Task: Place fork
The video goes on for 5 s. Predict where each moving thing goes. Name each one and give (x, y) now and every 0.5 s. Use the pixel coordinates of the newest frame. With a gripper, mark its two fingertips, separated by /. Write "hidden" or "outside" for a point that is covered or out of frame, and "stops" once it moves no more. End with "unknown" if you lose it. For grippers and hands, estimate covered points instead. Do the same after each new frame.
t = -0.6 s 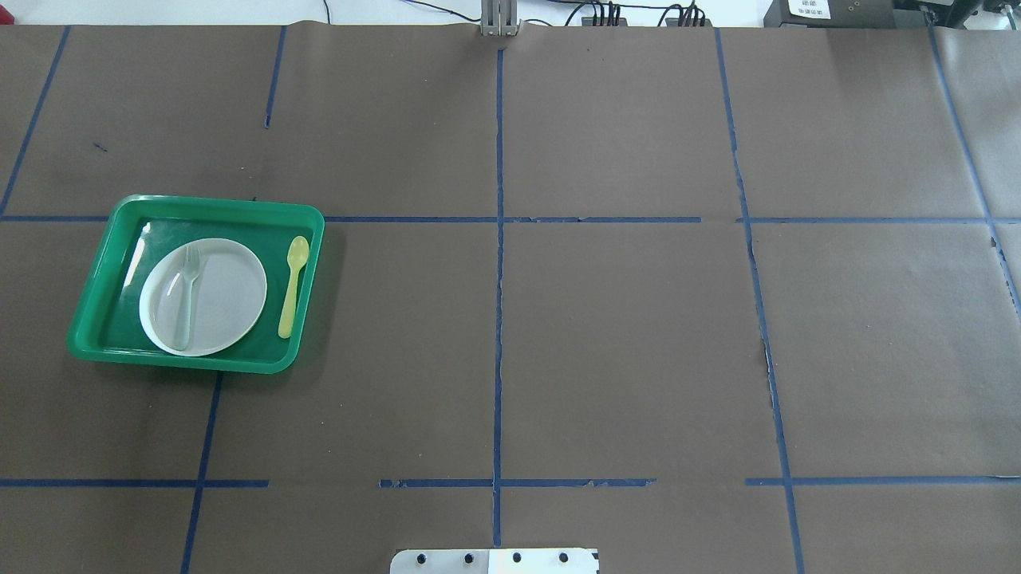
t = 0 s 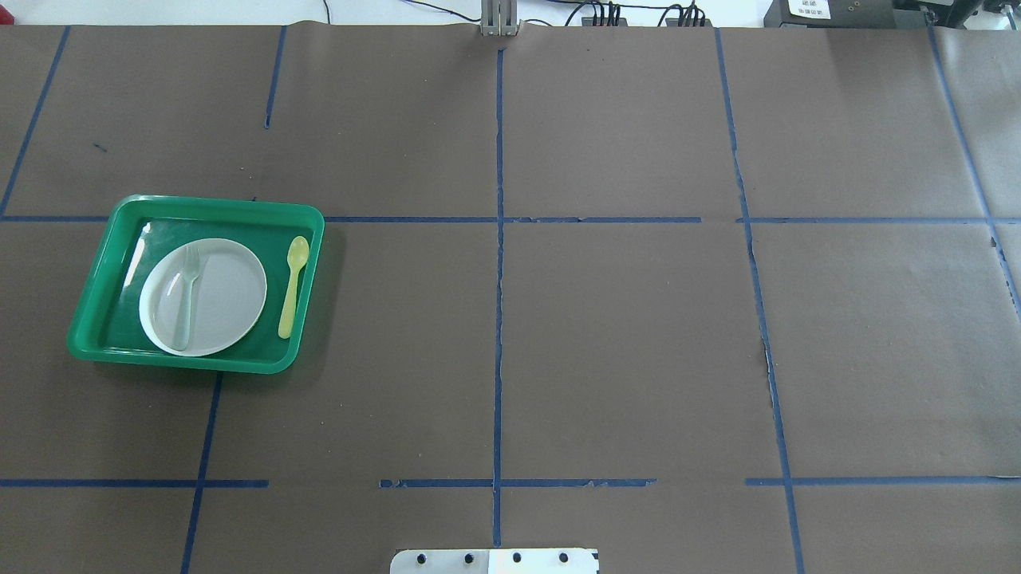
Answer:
pale green plastic fork: (188, 295) (188, 295) (188, 295) (188, 295) (188, 295) (188, 295) (187, 295) (189, 295) (170, 295) (155, 290) (142, 284)
robot's left gripper: outside outside/(64, 202) (119, 226)/(183, 229) (146, 254)/(204, 258) (156, 283)/(213, 285) (162, 291)/(211, 293) (174, 294)/(203, 295) (185, 294)/(194, 295) (174, 292)/(183, 293) (131, 278)/(140, 280) (107, 269)/(117, 270)

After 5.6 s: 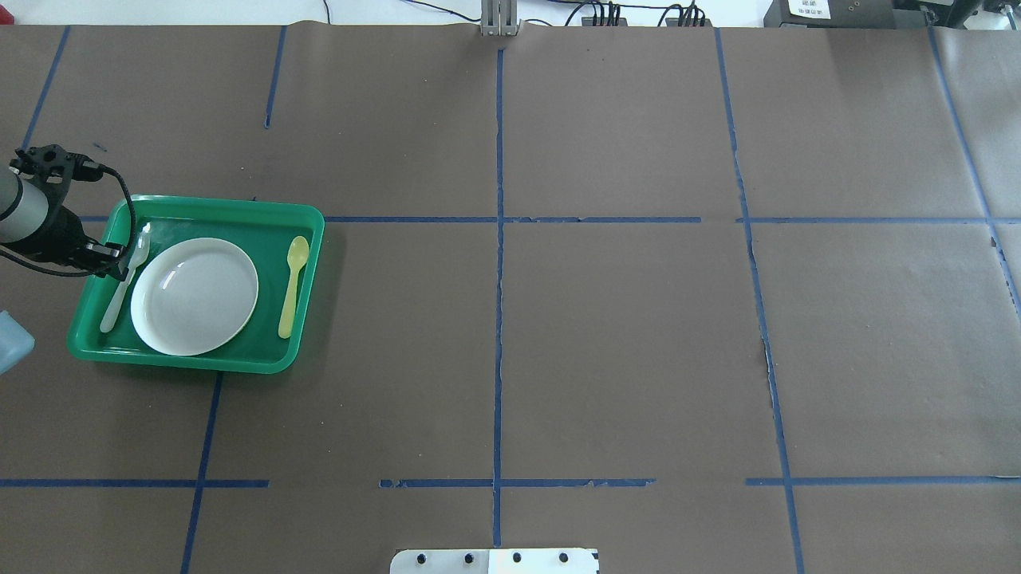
robot's left gripper: (105, 270)/(119, 272) (78, 251)/(134, 262) outside/(49, 194) outside outside outside outside outside outside outside outside

